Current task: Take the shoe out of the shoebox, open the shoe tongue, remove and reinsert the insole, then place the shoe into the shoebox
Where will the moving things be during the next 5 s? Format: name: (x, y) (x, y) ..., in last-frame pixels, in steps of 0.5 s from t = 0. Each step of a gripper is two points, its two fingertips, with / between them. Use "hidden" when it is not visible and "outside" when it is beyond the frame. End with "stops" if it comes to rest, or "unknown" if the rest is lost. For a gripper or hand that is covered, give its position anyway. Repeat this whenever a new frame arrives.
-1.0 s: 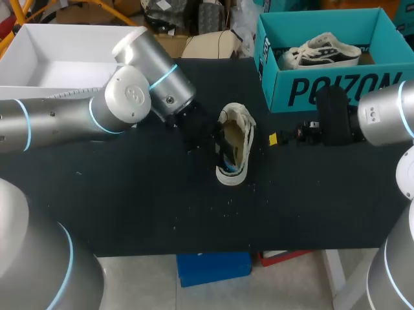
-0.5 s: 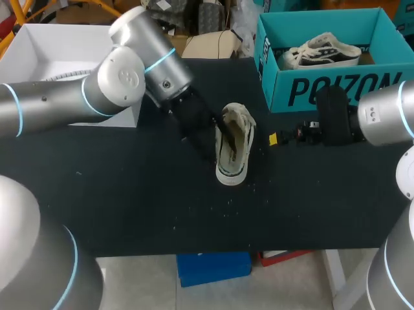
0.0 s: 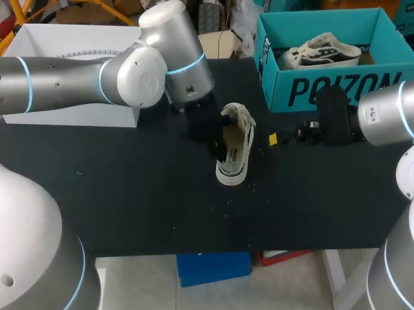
robot's left gripper: (226, 161)/(225, 161) (223, 159)/(223, 159) (236, 161)/(236, 161) (236, 121)/(236, 121) (227, 99)/(227, 99) (235, 111)/(235, 111) (232, 125)/(232, 125) (228, 119)/(228, 119) (222, 117)/(211, 119) (222, 126)/(211, 128) (224, 137)/(214, 138)

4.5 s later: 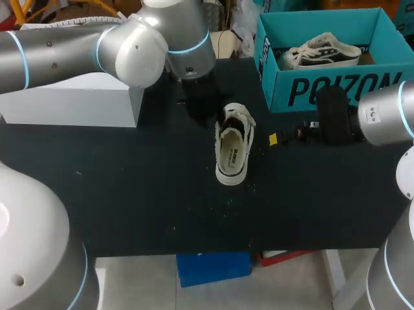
white and black sneaker: (234, 144) (234, 144) (234, 143) (238, 129) (233, 103) (175, 68) (100, 58) (56, 53) (55, 56) (65, 64) (70, 70)
beige insole: (234, 147) (234, 146) (234, 146) (238, 132) (233, 106) (175, 70) hidden hidden hidden hidden hidden
robot's left gripper: (222, 126)/(211, 128) (224, 137)/(214, 138) (226, 145)/(220, 145) (230, 136)/(228, 136) (227, 102)/(225, 102) (159, 68)/(157, 70) (84, 58)/(84, 60) (52, 61)/(52, 63) (53, 64)/(53, 65) (66, 79)/(66, 80) (72, 79)/(69, 88)

